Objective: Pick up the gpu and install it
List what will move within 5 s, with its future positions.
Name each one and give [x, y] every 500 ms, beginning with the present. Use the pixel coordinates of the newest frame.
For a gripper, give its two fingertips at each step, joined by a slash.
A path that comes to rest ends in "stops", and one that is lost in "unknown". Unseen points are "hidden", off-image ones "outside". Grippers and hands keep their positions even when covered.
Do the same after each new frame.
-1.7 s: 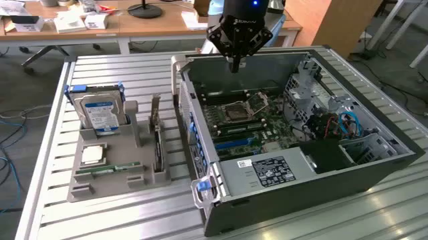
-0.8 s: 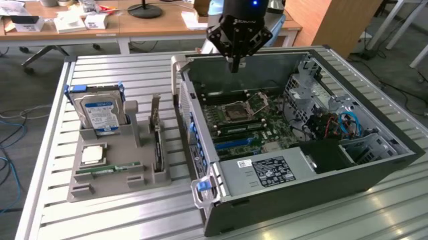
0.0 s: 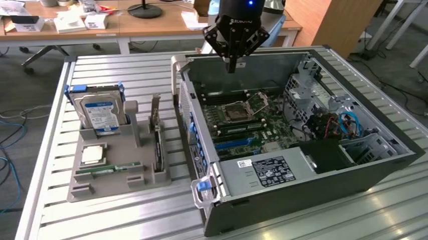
gripper: [229, 72]/[229, 72] [227, 72]/[227, 72] [224, 72]/[224, 72] [222, 72]/[222, 72] [220, 73]/[219, 73] [217, 73]/[217, 73] [214, 73]/[214, 73] [211, 73]/[211, 73] [207, 74]/[207, 74] [204, 74]/[203, 74] [201, 74]/[200, 74]

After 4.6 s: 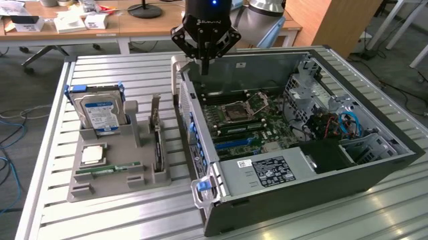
gripper: [203, 74]/[203, 74] [200, 74]/[200, 74] [197, 74]/[197, 74] [194, 75]/[194, 75] [191, 75]/[190, 75] [187, 75]/[187, 75] [184, 75]/[184, 75] [180, 76]/[180, 76] [176, 76]/[176, 76] [173, 76]/[173, 76] [169, 76]/[169, 76]

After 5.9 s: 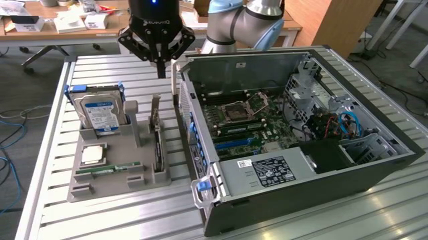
gripper: [162, 77]/[161, 77] [157, 77]/[157, 77] [154, 78]/[154, 78] [153, 78]/[153, 78] [153, 78]/[153, 78] [153, 80]/[152, 80] [152, 81]/[152, 81] [152, 83]/[151, 83] [151, 85]/[150, 85] [149, 86]/[149, 86] [149, 89]/[148, 89]

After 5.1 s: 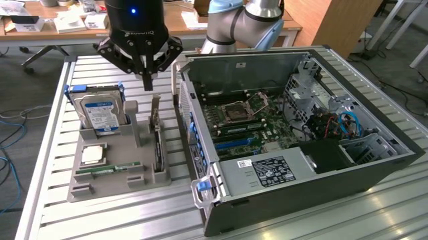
gripper: [149, 89]/[148, 89] [149, 92]/[148, 92] [149, 94]/[149, 94] [149, 94]/[149, 94] [149, 94]/[149, 94] [149, 94]/[148, 94] [155, 94]/[143, 95] [158, 93]/[140, 95] [158, 94]/[140, 96] stops

